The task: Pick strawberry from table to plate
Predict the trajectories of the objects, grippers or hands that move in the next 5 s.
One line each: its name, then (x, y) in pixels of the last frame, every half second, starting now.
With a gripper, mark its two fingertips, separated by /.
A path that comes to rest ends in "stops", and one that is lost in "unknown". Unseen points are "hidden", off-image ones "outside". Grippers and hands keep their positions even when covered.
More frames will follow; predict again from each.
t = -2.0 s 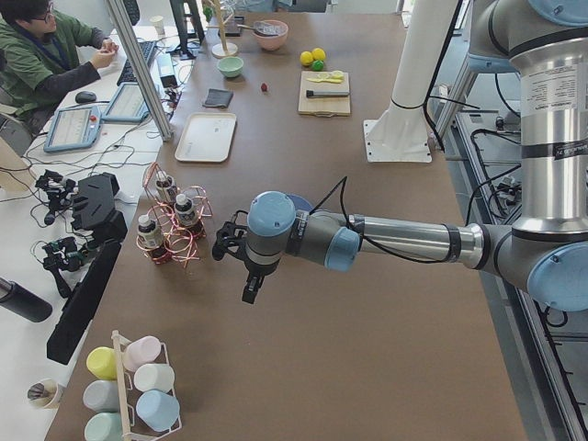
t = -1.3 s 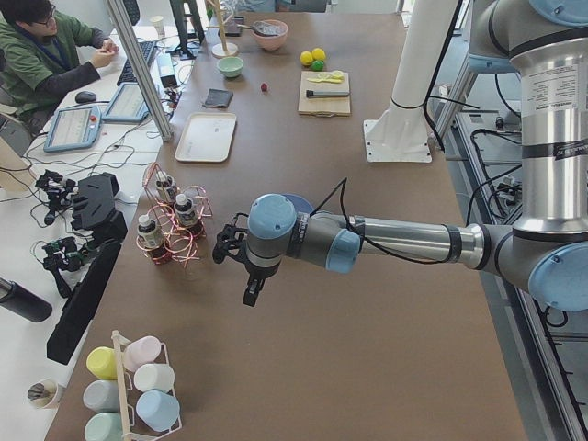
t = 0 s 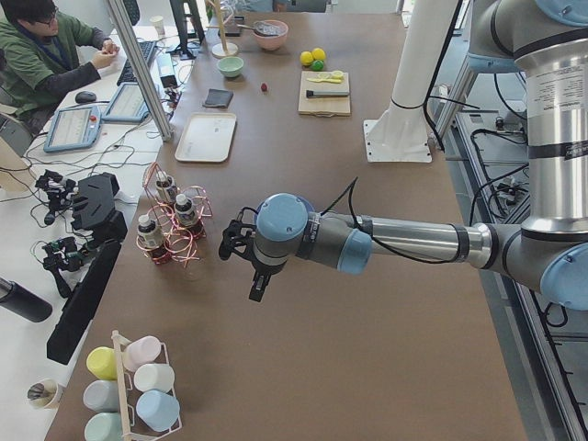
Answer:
robot's left gripper: (256, 294)/(268, 262) (255, 292)/(261, 258) (256, 291)/(261, 257) (260, 289)/(265, 255) (254, 284)/(260, 250) (255, 273)/(261, 239) (261, 280)/(270, 247) (257, 287)/(266, 254) (260, 275)/(271, 245) (258, 252)/(270, 225) (261, 244)/(270, 220)

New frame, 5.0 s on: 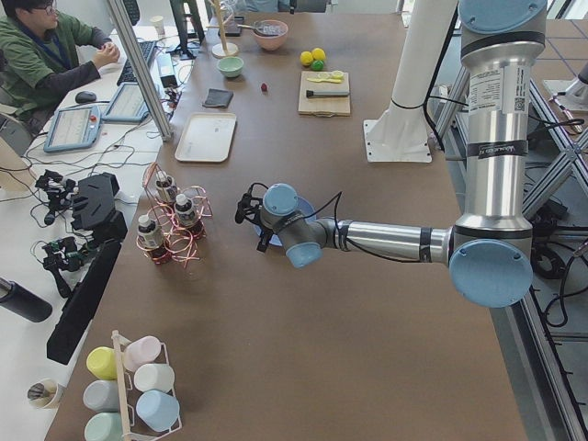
blue plate: (285, 220) (285, 220) (280, 210) (272, 193) (264, 176) (269, 162) (277, 150) (284, 137) (288, 133) stops
robot's left gripper: (262, 245)/(271, 221) (267, 252)/(276, 229) (272, 252)/(279, 235) (278, 242)/(278, 241) (255, 209)/(255, 208) (253, 159)/(253, 159) (282, 136)/(282, 135) (284, 149)/(284, 148) (285, 149)/(285, 148) (283, 157)/(285, 144) (273, 155)/(276, 135)
robot's right gripper: (292, 14)/(294, 9) (290, 16)/(292, 11) (287, 17)/(291, 12) (287, 17)/(291, 12) (280, 17)/(284, 12) (268, 31)/(273, 26) (260, 49)/(265, 42) (256, 62)/(262, 55) (256, 65)/(262, 57) (257, 65)/(263, 57) (261, 72)/(266, 64)

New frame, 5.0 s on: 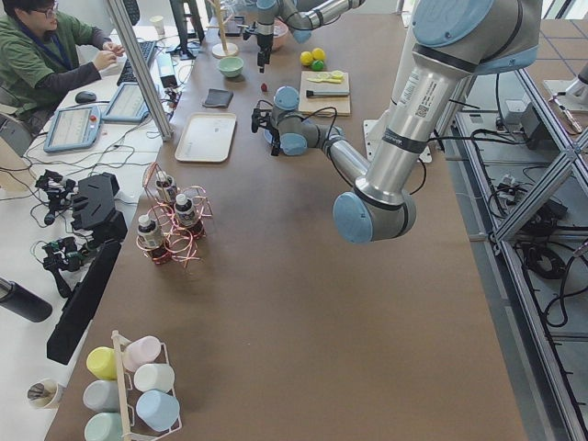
red strawberry: (264, 87) (264, 87) (264, 87) (264, 87) hidden hidden (280, 107) (283, 112) (285, 123) (285, 131) (288, 134)
robot's left gripper: (272, 154)/(275, 135) (264, 154)/(270, 135) (257, 155)/(264, 136) (249, 156)/(258, 138) (245, 156)/(253, 138) (232, 155)/(241, 136) (218, 179)/(231, 160) (222, 219)/(234, 195) (223, 232)/(236, 208) stops
robot's right gripper: (261, 72)/(266, 64) (261, 81)/(266, 72) (260, 86)/(264, 77) (261, 88)/(265, 81) (261, 87)/(262, 84) (255, 82)/(256, 79) (269, 97)/(271, 94) (283, 114)/(284, 111) (282, 127)/(283, 123) (285, 133)/(286, 129) (286, 134)/(287, 130)

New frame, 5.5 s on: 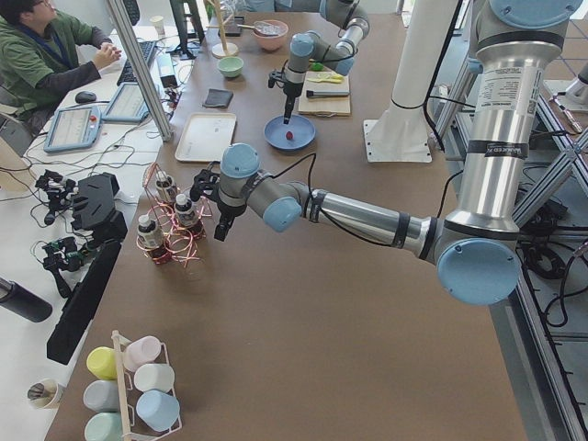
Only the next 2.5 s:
robot's left gripper: (222, 237)/(234, 212) (214, 253)/(227, 227) (205, 294)/(220, 262) (222, 312)/(234, 278) (224, 313)/(237, 280) (227, 308)/(240, 276)
robot's right gripper: (283, 123)/(286, 112) (278, 74)/(281, 64) (277, 33)/(278, 24) (282, 15)/(285, 7) (286, 5)/outside (288, 4)/outside

